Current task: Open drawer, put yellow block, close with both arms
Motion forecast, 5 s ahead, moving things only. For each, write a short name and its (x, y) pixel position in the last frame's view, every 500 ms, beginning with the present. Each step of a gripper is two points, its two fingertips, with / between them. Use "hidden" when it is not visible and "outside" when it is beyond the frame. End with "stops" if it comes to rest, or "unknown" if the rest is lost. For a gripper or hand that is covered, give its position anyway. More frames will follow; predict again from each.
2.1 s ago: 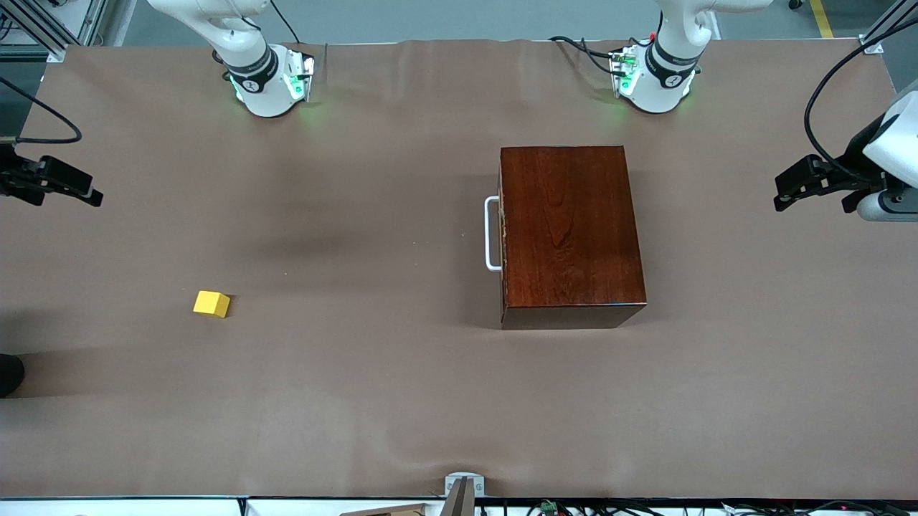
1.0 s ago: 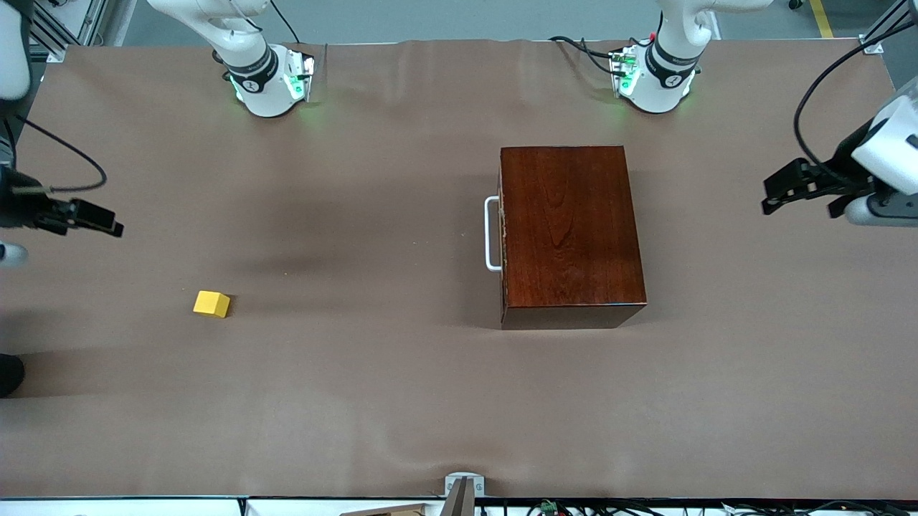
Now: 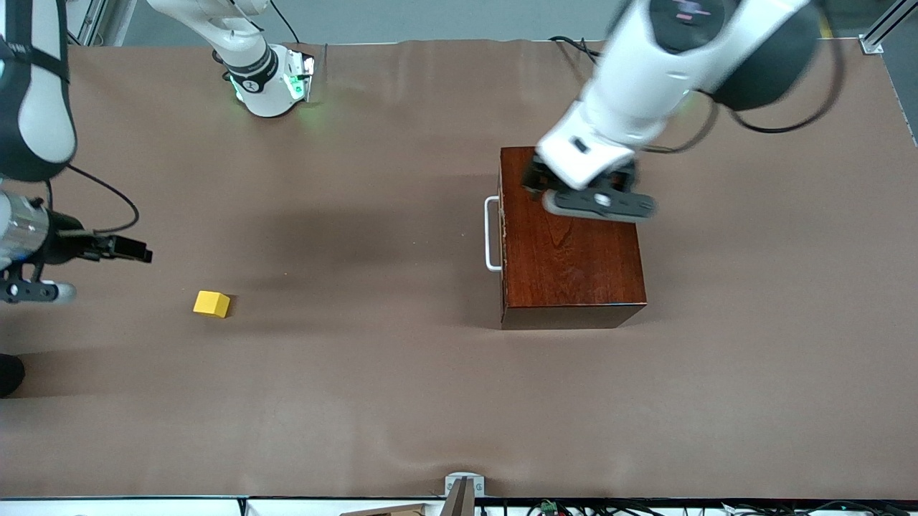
yellow block: (212, 304) (212, 304) (212, 304) (212, 304) (212, 304) (212, 304) (211, 304) (204, 306) (197, 307) (187, 308) (171, 307)
wooden drawer with white handle: (556, 234) (556, 234) (556, 234) (556, 234) (556, 234) (556, 234) (555, 234) (550, 234) (544, 234) (535, 234) (521, 234)
robot's left gripper: (537, 198)/(592, 204) (461, 170)/(512, 174) (451, 195)/(497, 196) (443, 211)/(486, 211) (448, 218)/(489, 218) (450, 226)/(490, 226) (450, 232)/(489, 232) (451, 234)/(489, 233) (446, 239)/(484, 237) (426, 240)/(465, 239) (412, 236)/(452, 236)
robot's right gripper: (101, 255)/(148, 257) (133, 292)/(177, 293) (163, 311)/(202, 314) (177, 308)/(214, 311) (187, 302)/(223, 305) (192, 300)/(227, 303) (193, 300)/(226, 303) (202, 299)/(223, 301) (194, 306)/(216, 307) (176, 307)/(199, 305) (161, 307)/(185, 300)

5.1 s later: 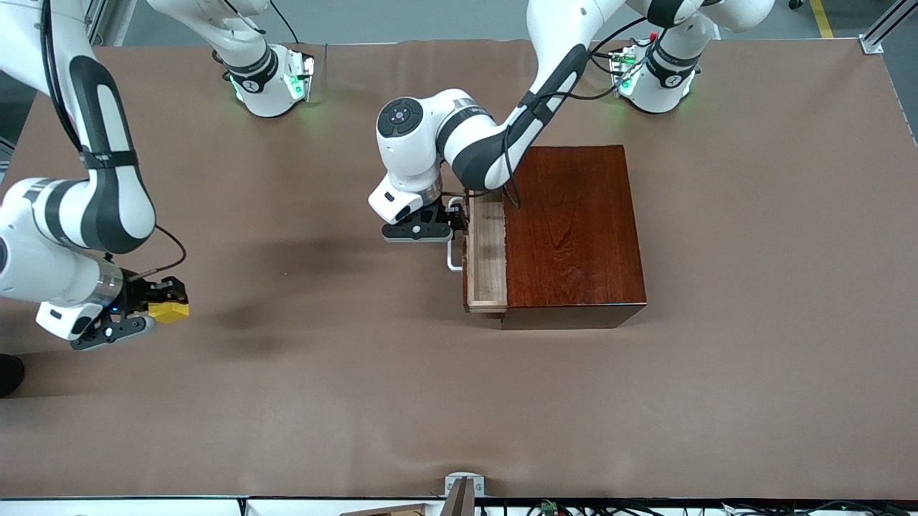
yellow block: (169, 307) (154, 307) (149, 308) (149, 310) (149, 311) (151, 311) (152, 311) (157, 311) (171, 310) (185, 309) (228, 302)
wooden drawer with white handle: (519, 234) (511, 234) (508, 234) (507, 234) (504, 234) (495, 234) (485, 235) stops
robot's left gripper: (411, 236)/(451, 236) (403, 235)/(444, 235) (401, 235)/(441, 235) (400, 235)/(441, 235) (397, 235)/(437, 235) (393, 234)/(434, 234) (372, 230)/(413, 233) (370, 229)/(411, 232) (379, 219)/(420, 216) (396, 198)/(444, 191) (523, 192)/(576, 179)
robot's right gripper: (159, 307)/(183, 299) (140, 307)/(164, 292) (135, 314)/(158, 295) (141, 319)/(160, 295) (140, 323)/(155, 297) (143, 325)/(157, 297) (143, 325)/(157, 298) (143, 325)/(157, 298) (144, 325)/(157, 298) (147, 325)/(159, 298) (214, 321)/(220, 293)

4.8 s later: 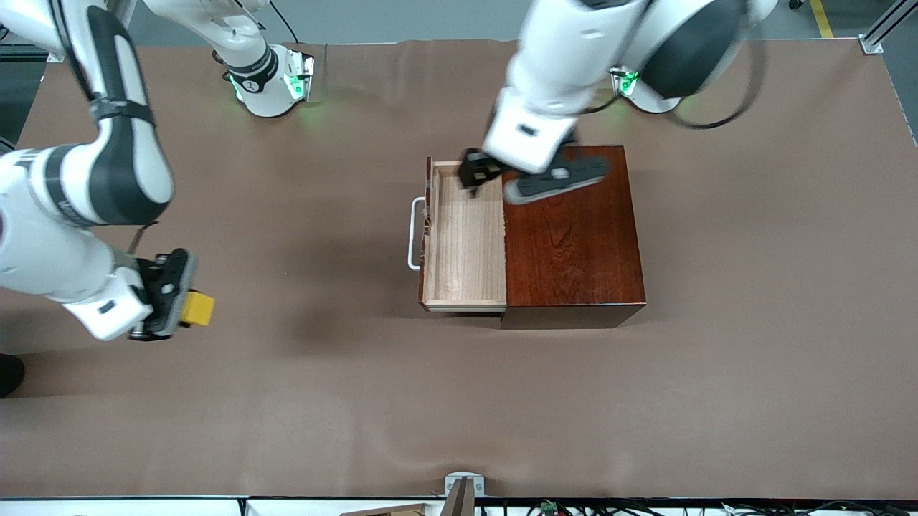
yellow block: (195, 308) (301, 287) (380, 254) (418, 242) (441, 243) (457, 238) (465, 235) stops
robot's left gripper: (474, 193)/(525, 179) (627, 215)/(683, 208) (725, 215)/(782, 208) (762, 215)/(819, 213) (766, 212)/(824, 212) (763, 212)/(821, 212) (763, 212)/(821, 213) (763, 213)/(821, 213) (762, 213)/(820, 213) (762, 213)/(819, 213) (733, 209)/(791, 213)
robot's right gripper: (187, 324)/(196, 296) (293, 302)/(292, 274) (374, 264)/(372, 237) (410, 253)/(410, 228) (438, 255)/(437, 232) (450, 250)/(449, 227) (459, 246)/(458, 224) (464, 244)/(463, 222) (465, 250)/(464, 213) (443, 247)/(449, 207) (348, 265)/(373, 223)

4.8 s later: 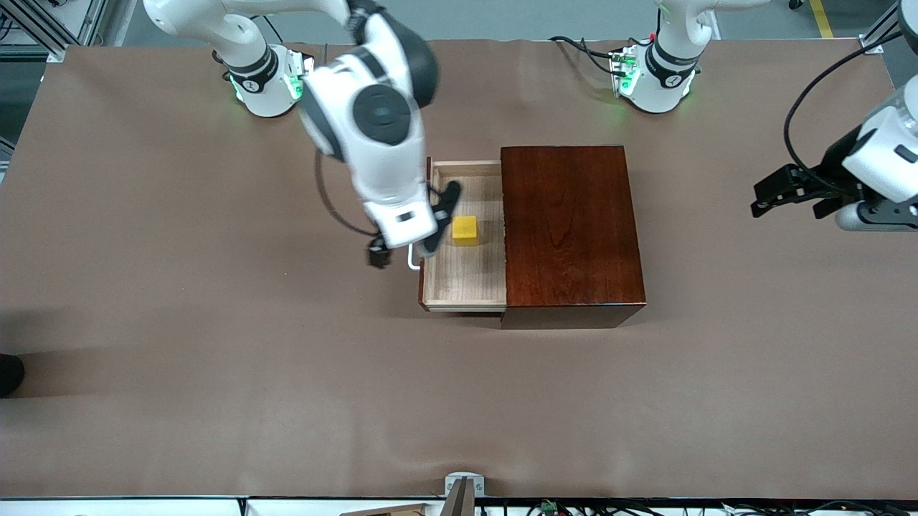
yellow block: (465, 231) (465, 231) (465, 231) (465, 231) (465, 231) (465, 231) (465, 231) (465, 231) (472, 231) (493, 231) hidden
wooden drawer with white handle: (478, 235) (478, 235) (478, 235) (478, 235) (478, 235) (478, 235) (478, 235) (478, 235) (486, 235) (511, 235) (525, 235)
robot's left gripper: (755, 212)/(813, 213) (645, 188)/(702, 203) (528, 141)/(576, 168) (422, 138)/(443, 179) (407, 177)/(410, 217) (407, 202)/(405, 240) (413, 215)/(412, 253) (417, 219)/(415, 256) (426, 217)/(424, 254) (450, 215)/(450, 254) (462, 216)/(462, 254)
robot's right gripper: (384, 260)/(404, 218) (252, 278)/(291, 238) (131, 285)/(183, 254) (54, 247)/(112, 227) (59, 219)/(116, 208) (60, 197)/(117, 195) (55, 188)/(111, 190) (57, 184)/(112, 185) stops

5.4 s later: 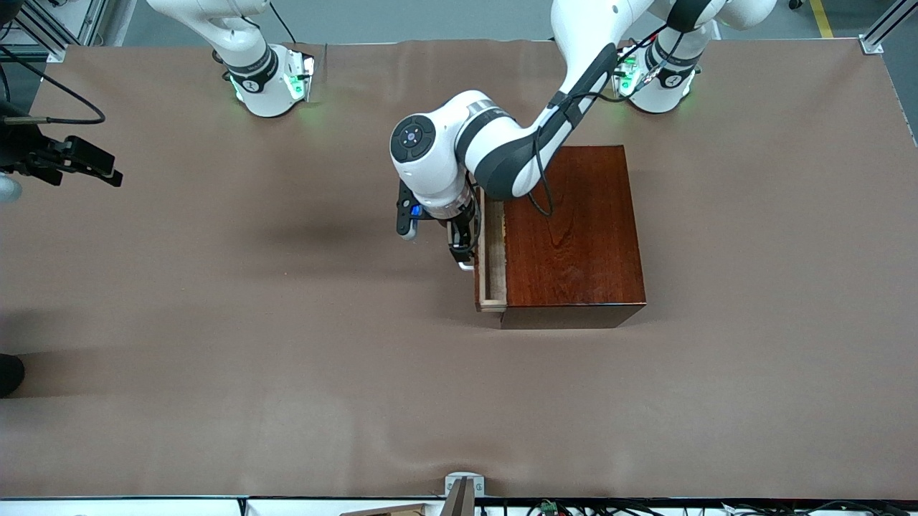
wooden drawer with white handle: (532, 235) (547, 234) (556, 234) stops
robot's left gripper: (470, 215)/(469, 254) (485, 214)/(485, 253) (497, 214)/(498, 253) (490, 217)/(494, 255) (442, 224)/(451, 262) (506, 218)/(535, 259) (681, 235)/(741, 271) (778, 226)/(847, 252) (782, 198)/(848, 208) (784, 184)/(848, 185) (782, 185)/(846, 186)

